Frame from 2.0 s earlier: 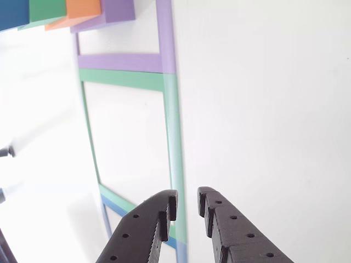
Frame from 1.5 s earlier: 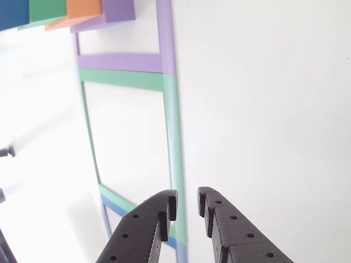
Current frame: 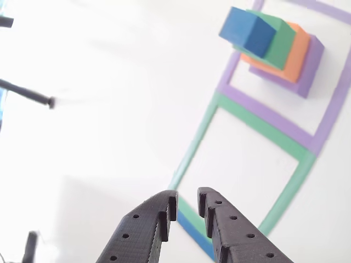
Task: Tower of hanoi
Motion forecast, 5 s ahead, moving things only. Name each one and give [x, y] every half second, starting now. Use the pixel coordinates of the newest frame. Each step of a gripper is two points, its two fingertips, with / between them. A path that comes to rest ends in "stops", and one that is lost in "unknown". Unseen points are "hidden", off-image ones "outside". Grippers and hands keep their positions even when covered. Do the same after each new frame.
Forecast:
small blue cube: [247, 32] [287, 136] [248, 119] [209, 102] [179, 112] [155, 140] [131, 169] [136, 189] [135, 191] [130, 190] [153, 201]
green block: [266, 40] [291, 142] [251, 126] [211, 110] [182, 121] [160, 151] [139, 180] [144, 203] [144, 208] [141, 208] [161, 219]
black robot gripper: [173, 193]/[202, 190] [173, 193]/[202, 190] [139, 192]/[202, 190] [106, 191]/[202, 190] [86, 192]/[202, 190] [77, 193]/[202, 190] [67, 195]/[202, 190] stops

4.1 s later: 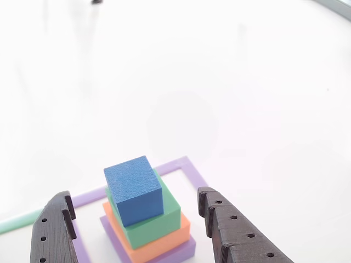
small blue cube: [134, 191] [129, 190] [160, 203] [166, 206] [172, 208] stops
green block: [144, 208] [140, 208] [166, 221] [175, 224] [184, 227] [201, 236] [213, 191] [235, 147] [260, 107] [333, 121] [346, 126]
black robot gripper: [65, 194]/[202, 190] [65, 194]/[202, 190] [65, 194]/[202, 190] [102, 192]/[202, 190] [139, 191]/[202, 190] stops

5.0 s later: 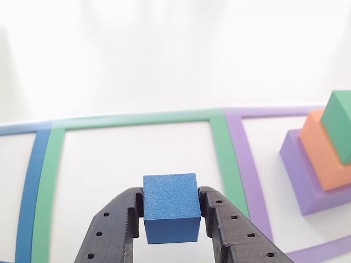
small blue cube: [172, 208] [170, 213] [168, 217] [163, 236] [150, 228] [129, 178] [95, 162] hidden hidden hidden hidden
green block: [346, 126] hidden hidden hidden [326, 182] [252, 125] [191, 107] [156, 127] [128, 165] [103, 200] [99, 206]
black robot gripper: [139, 191]/[202, 190] [121, 191]/[202, 190] [104, 191]/[202, 190] [109, 191]/[202, 190] [152, 191]/[202, 190] [171, 192]/[202, 190] [155, 191]/[202, 190] [109, 196]/[202, 190] [49, 205]/[202, 190] [1, 212]/[202, 190] [1, 212]/[202, 190]

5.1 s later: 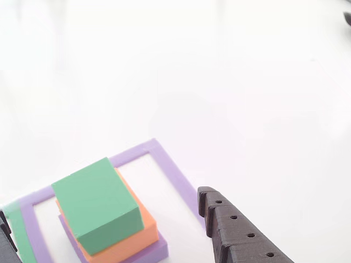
small blue cube: hidden hidden hidden hidden hidden hidden hidden hidden [201, 161] [221, 146] [236, 164]
green block: [98, 206] [129, 205] [147, 207] [150, 206] [152, 205] [156, 202] [160, 199] stops
black robot gripper: [1, 212]/[202, 190] [1, 212]/[202, 190] [1, 210]/[202, 190] [46, 201]/[202, 190] [90, 192]/[202, 190] [105, 191]/[203, 190] [113, 191]/[205, 190] stops

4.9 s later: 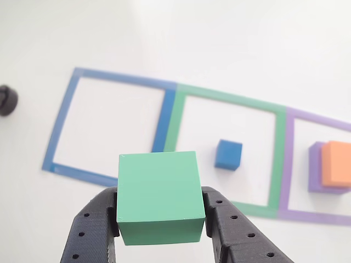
small blue cube: [228, 155] [269, 199] [313, 236] [343, 250] hidden hidden hidden hidden [250, 201] [200, 167] [151, 132]
green block: [161, 198] [161, 198] [161, 198] [161, 198] [160, 196] [160, 195] [158, 233] [141, 227] [104, 171] [68, 156] [32, 142]
black robot gripper: [114, 191]/[205, 190] [114, 191]/[205, 190] [114, 191]/[205, 190] [114, 191]/[205, 190] [112, 191]/[205, 190] [110, 191]/[205, 190] [94, 191]/[203, 190] [111, 191]/[202, 190] [145, 191]/[202, 190] [125, 191]/[202, 190] [105, 191]/[202, 190]

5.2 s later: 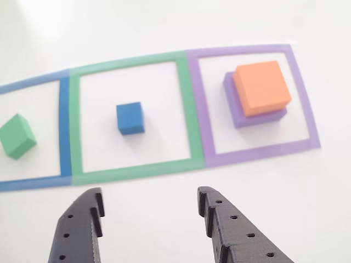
small blue cube: [131, 118] [124, 169] [129, 206] [125, 214] [136, 215] [164, 218] [169, 216] [168, 211] [172, 208] stops
green block: [18, 136] [5, 187] hidden hidden hidden hidden hidden hidden hidden [17, 209] [60, 155]
black robot gripper: [97, 191]/[202, 190] [60, 195]/[202, 190] [45, 197]/[202, 190] [45, 197]/[202, 190] [46, 196]/[202, 190] [53, 195]/[202, 190] [77, 193]/[202, 190] [116, 191]/[203, 190] [139, 191]/[203, 190] stops

